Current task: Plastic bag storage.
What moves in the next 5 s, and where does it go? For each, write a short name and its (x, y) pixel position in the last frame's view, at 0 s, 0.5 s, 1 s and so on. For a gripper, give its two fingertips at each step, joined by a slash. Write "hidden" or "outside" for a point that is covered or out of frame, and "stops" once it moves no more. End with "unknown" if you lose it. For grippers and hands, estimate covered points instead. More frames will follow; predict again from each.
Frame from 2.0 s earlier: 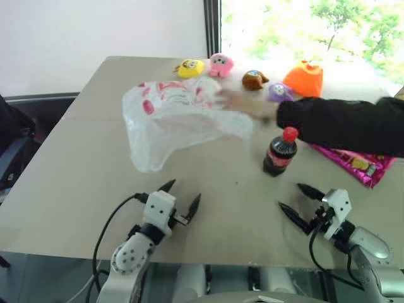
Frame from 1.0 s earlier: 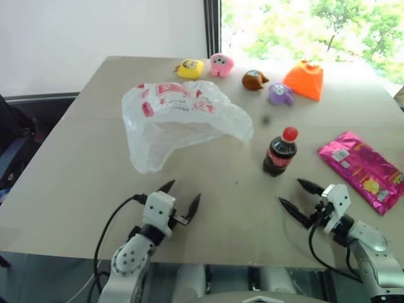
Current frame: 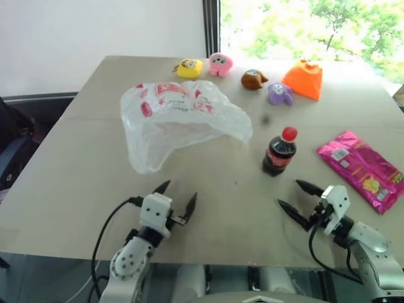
white printed plastic bag: (179, 117) (181, 117) (181, 117) (185, 114) (189, 111) (193, 110) (201, 116) (177, 116) (166, 109) (166, 109) (172, 110)
cola bottle with red cap: (280, 153) (283, 153) (283, 153) (283, 153) (283, 153) (280, 150) (224, 134) (212, 107) (211, 107) (211, 107) (217, 110)
left gripper: (170, 180)/(197, 193) (119, 154)/(155, 160) (129, 150)/(152, 151) (146, 149)/(159, 150) (163, 148)/(166, 148) (174, 149)/(177, 148) (209, 161)/(211, 162) (207, 154)/(210, 155) (171, 150)/(174, 150) (169, 147)/(172, 148) (172, 149)/(175, 150)
right gripper: (278, 199)/(295, 180) (261, 203)/(276, 177) (263, 202)/(278, 176) (264, 182)/(284, 163) (266, 163)/(290, 150) (263, 157)/(287, 147) (210, 140)/(227, 131) (203, 115)/(217, 109) (284, 136)/(309, 122) (333, 180)/(349, 163) (344, 184)/(359, 170)

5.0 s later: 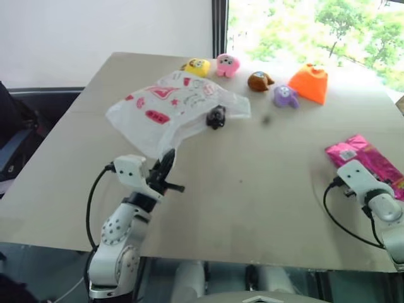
white printed plastic bag: (172, 110) (167, 109) (161, 108) (154, 112) (151, 115) (145, 119) (138, 126) (143, 126) (182, 122) (223, 105) (242, 77)
cola bottle with red cap: (217, 110) (212, 109) (208, 107) (199, 109) (196, 109) (194, 110) (193, 111) (195, 112) (205, 119) (240, 112) (255, 106)
pink snack packet: (371, 173) (331, 155) (213, 134) (175, 135) (174, 144) (172, 147) (171, 153) (172, 154) (190, 155) (223, 132) (234, 98)
left gripper: (172, 149)/(175, 150) (171, 146)/(173, 147) (173, 144)/(175, 145) (178, 149)/(180, 150) (179, 157)/(181, 158) (174, 164)/(177, 166) (162, 179)/(165, 180) (161, 182)/(164, 183) (182, 175)/(184, 177) (186, 124)/(189, 127) (159, 49)/(163, 52)
right gripper: (344, 184)/(359, 170) (319, 166)/(323, 162) (208, 145)/(210, 140) (167, 134)/(168, 117) (200, 135)/(215, 113) (214, 106)/(230, 96) (215, 102)/(223, 96) (225, 102)/(228, 100) (266, 113)/(268, 111) (310, 99)/(312, 97) (347, 44)/(349, 41)

